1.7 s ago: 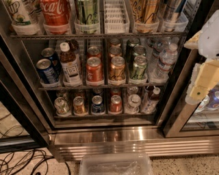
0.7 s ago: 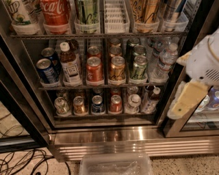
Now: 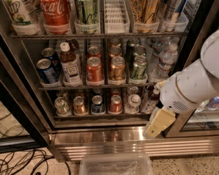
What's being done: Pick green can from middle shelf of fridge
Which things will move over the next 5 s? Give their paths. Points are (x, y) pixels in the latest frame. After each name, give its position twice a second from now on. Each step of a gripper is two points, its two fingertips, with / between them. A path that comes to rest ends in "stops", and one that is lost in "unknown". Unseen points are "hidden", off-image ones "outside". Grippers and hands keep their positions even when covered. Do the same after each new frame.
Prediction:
robot gripper: (146, 136)/(156, 86) (144, 136)/(156, 87) (138, 134)/(157, 91) (133, 129)/(157, 92) (132, 121)/(159, 87) (130, 113)/(162, 82) (130, 103)/(165, 77) (123, 96)/(160, 74) (120, 94)/(158, 72) (118, 92)/(157, 70) (121, 87)/(156, 67)

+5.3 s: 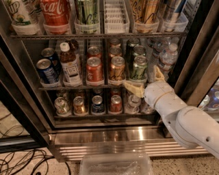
green soda can: (139, 68) (139, 68) (139, 68) (139, 68) (139, 68) (139, 68) (139, 68) (139, 68) (138, 68) (138, 67) (139, 63)
robot gripper: (124, 83)/(155, 66) (127, 80)/(153, 67) (131, 77)/(152, 67) (128, 75)/(150, 66) (128, 72)/(150, 64) (127, 70)/(149, 62) (128, 70)/(150, 63) (128, 70)/(149, 63) (128, 70)/(148, 63) (128, 68)/(148, 61) (130, 65)/(150, 57)

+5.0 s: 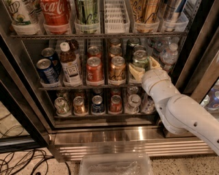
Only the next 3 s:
green soda can: (139, 63) (141, 57) (141, 59) (142, 68) (142, 69) (135, 76) (119, 92)
green soda can: (138, 59) hidden (139, 66) (140, 68) hidden hidden (140, 68)
green soda can: (132, 51) (133, 52) (134, 54) (135, 57) stops
robot gripper: (130, 65)/(150, 57) (132, 60)/(153, 51) (131, 63)/(152, 53) (134, 71)/(154, 59) (133, 73)/(153, 60) (125, 82)/(144, 66) (111, 101)/(128, 81)

